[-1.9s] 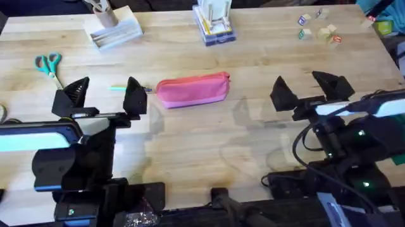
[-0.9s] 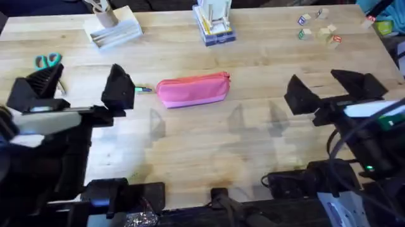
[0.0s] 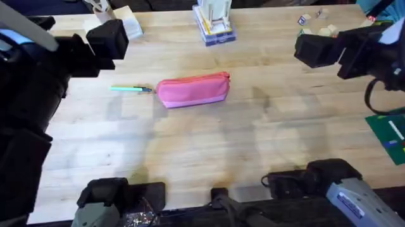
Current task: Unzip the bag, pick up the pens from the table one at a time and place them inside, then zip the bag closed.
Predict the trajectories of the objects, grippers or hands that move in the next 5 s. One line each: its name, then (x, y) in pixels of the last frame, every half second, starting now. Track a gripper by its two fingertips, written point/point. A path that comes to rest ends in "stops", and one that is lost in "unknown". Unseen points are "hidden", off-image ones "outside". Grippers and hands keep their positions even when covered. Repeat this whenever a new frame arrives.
robot's left gripper: (52, 14)/(107, 16) (110, 45)/(149, 60) (141, 57)/(166, 80) (151, 63)/(171, 87) (161, 67)/(178, 90) (163, 74)/(179, 95) (167, 79)/(175, 90) (171, 85)/(171, 85) stops
robot's right gripper: (301, 35)/(341, 30) (300, 36)/(340, 30) (300, 36)/(340, 30) (299, 37)/(341, 29) (301, 34)/(343, 24) (303, 27)/(347, 17) (301, 32)/(343, 23) (285, 45)/(318, 41) (256, 48)/(280, 46) (234, 65)/(253, 63) (219, 75)/(236, 72)

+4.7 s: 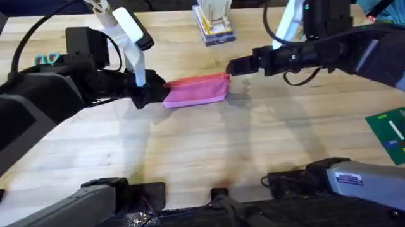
robot's right gripper: (225, 70)/(244, 67) (219, 76)/(235, 73) (222, 76)/(230, 75) (225, 76)/(225, 76) (225, 63)/(225, 63) (202, 65)/(202, 65) (180, 73)/(180, 73) (195, 53)/(215, 47) (226, 61)/(249, 67) (222, 63)/(248, 71) (211, 67)/(236, 74)

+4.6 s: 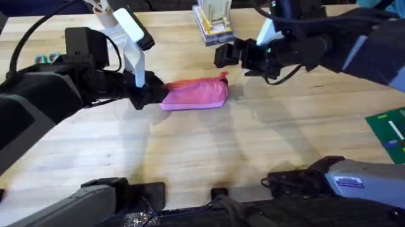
robot's left gripper: (169, 87)/(169, 87) (169, 87)/(169, 87) (169, 87)/(169, 87) (169, 87)/(169, 87) (169, 87)/(169, 87) (169, 87)/(169, 87) (169, 87)/(169, 87) (169, 86)/(169, 87) (166, 81)/(173, 91) (151, 63)/(170, 87) (128, 52)/(154, 79)
robot's right gripper: (219, 64)/(244, 72) (210, 67)/(235, 74) (208, 68)/(228, 74) (218, 71)/(218, 72) (208, 68)/(209, 68) (186, 72)/(186, 72) (158, 74)/(158, 74) (151, 72)/(180, 71) (179, 71)/(206, 65) (189, 77)/(211, 57) (196, 61)/(197, 61)

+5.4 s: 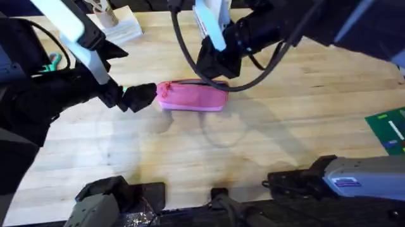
robot's left gripper: (128, 53)/(155, 79) (128, 53)/(155, 79) (128, 53)/(155, 79) (125, 55)/(153, 77) (113, 70)/(142, 85) (104, 68)/(130, 83) (114, 81)/(135, 95) (118, 80)/(138, 94) (120, 82)/(140, 94) (120, 82)/(140, 94) (123, 83)/(136, 92)
robot's right gripper: (193, 69)/(193, 69) (191, 83)/(191, 83) (190, 90)/(190, 89) (188, 102)/(193, 77) (190, 83)/(203, 52) stops

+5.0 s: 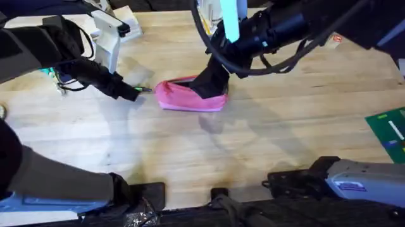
green pen with black tip: (132, 89) (131, 90) (127, 83) (145, 62) (188, 56) (215, 68) (212, 81) (197, 89) stops
robot's left gripper: (123, 83)/(136, 92) (132, 87)/(132, 87) (128, 83)/(128, 83) (143, 58)/(143, 58) (187, 55)/(187, 55) (218, 68)/(218, 68) (213, 85)/(213, 85) (193, 83)/(196, 89) (187, 72)/(201, 96) (159, 53)/(180, 78) (111, 54)/(137, 77)
robot's right gripper: (189, 82)/(204, 51) (189, 82)/(204, 51) (192, 79)/(208, 48) (212, 74)/(232, 39) (241, 84)/(265, 49) (260, 85)/(289, 45) (260, 85)/(289, 45) (260, 85)/(289, 45) (260, 85)/(289, 45) (258, 85)/(286, 46) (227, 74)/(254, 44)

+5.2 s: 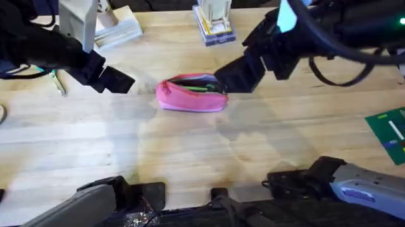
robot's left gripper: (102, 56)/(130, 77) (107, 63)/(130, 88) (111, 70)/(126, 95) (129, 78)/(135, 102) (130, 77)/(136, 101) (131, 76)/(137, 100) (131, 76)/(137, 100) (131, 76)/(137, 100) (133, 70)/(140, 95) (155, 70)/(158, 96) (168, 80)/(169, 94)
robot's right gripper: (214, 69)/(240, 41) (184, 56)/(216, 52) (146, 81)/(181, 70) (141, 93)/(174, 83) (146, 93)/(178, 88) (164, 84)/(175, 83) (172, 83)/(172, 83) (170, 76)/(170, 76) (172, 81)/(172, 81) stops

